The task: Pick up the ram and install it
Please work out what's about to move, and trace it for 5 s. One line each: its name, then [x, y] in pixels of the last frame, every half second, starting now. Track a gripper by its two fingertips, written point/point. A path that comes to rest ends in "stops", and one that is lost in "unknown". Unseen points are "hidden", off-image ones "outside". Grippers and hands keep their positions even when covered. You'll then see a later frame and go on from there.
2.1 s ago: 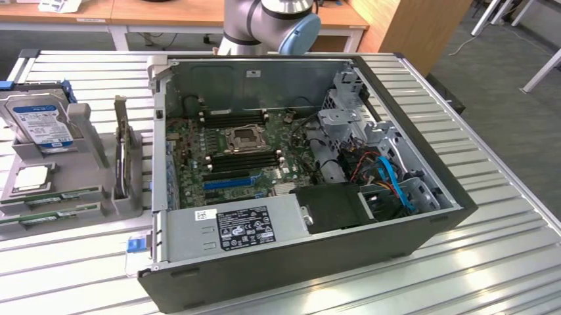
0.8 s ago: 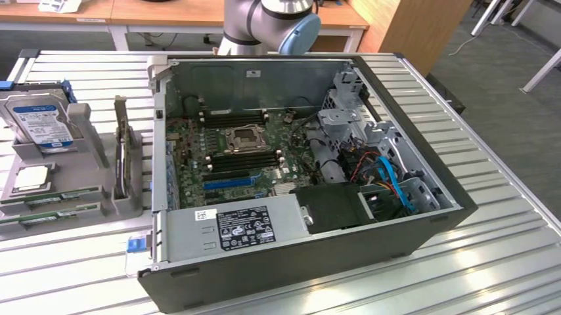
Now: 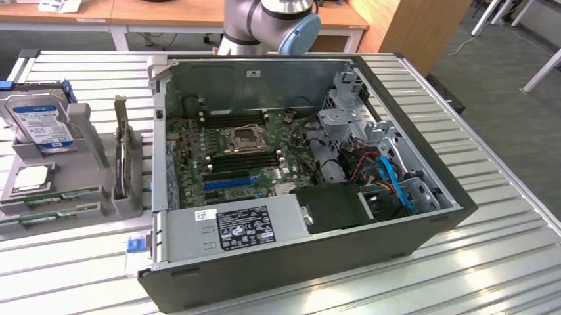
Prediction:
gripper: outside outside outside outside outside outside outside [3, 132]/outside [7, 137]/[2, 148] [10, 142]/[6, 152] [13, 146]/[9, 157]

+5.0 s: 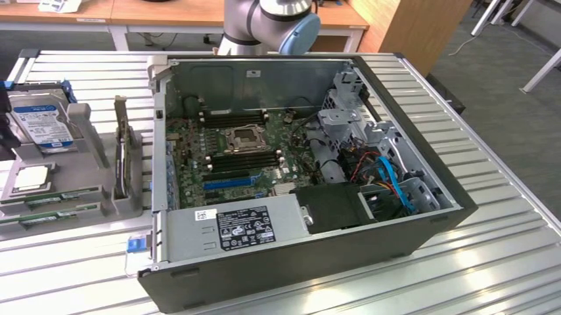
gripper: [13, 146]/[9, 157] [16, 150]/[12, 161] [18, 152]/[14, 162] [18, 152]/[14, 162] [18, 152]/[14, 163] [16, 155]/[12, 166] stops

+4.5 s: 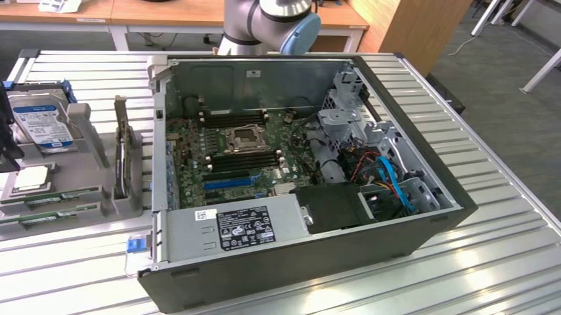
gripper: [17, 158]/[13, 168] [17, 158]/[13, 168] [17, 158]/[13, 168] [20, 158]/[16, 169] [22, 160]/[18, 171] [24, 163]/[21, 174] [26, 166]/[23, 177] [28, 169]/[25, 180] [30, 171]/[27, 182] stops

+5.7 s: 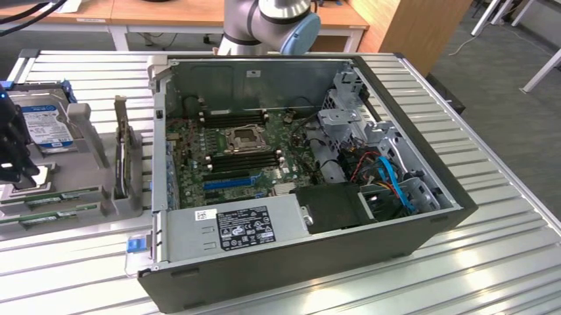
gripper: [33, 175]/[29, 185] [32, 176]/[29, 186] [31, 178]/[28, 188] [30, 180]/[26, 191] [28, 183]/[25, 194] [27, 186]/[24, 197] [26, 188]/[23, 199] [26, 189]/[23, 200] [26, 189]/[23, 200] stops

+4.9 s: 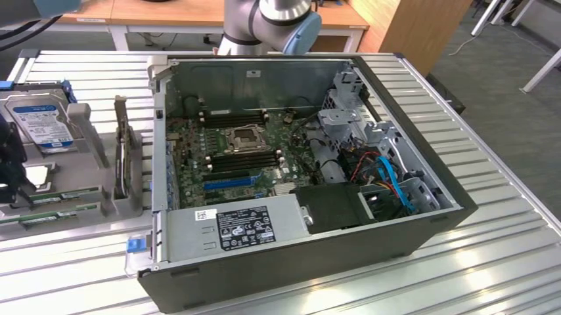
gripper: [29, 192]/[25, 203] [30, 194]/[27, 205] [31, 195]/[28, 206] [32, 196]/[29, 207] [32, 197]/[29, 208] [33, 198]/[30, 209] [34, 199]/[31, 210] stops

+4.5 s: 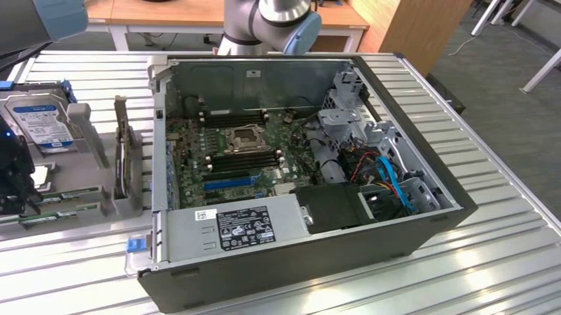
gripper: [36, 202]/[33, 213] [36, 202]/[33, 213] [35, 204]/[32, 215] [35, 205]/[32, 217] [35, 206]/[32, 217] [37, 205]/[34, 217] [39, 205]/[36, 216] [41, 205]/[39, 216] [44, 204]/[42, 216] [47, 204]/[45, 215] [50, 204]/[47, 215]

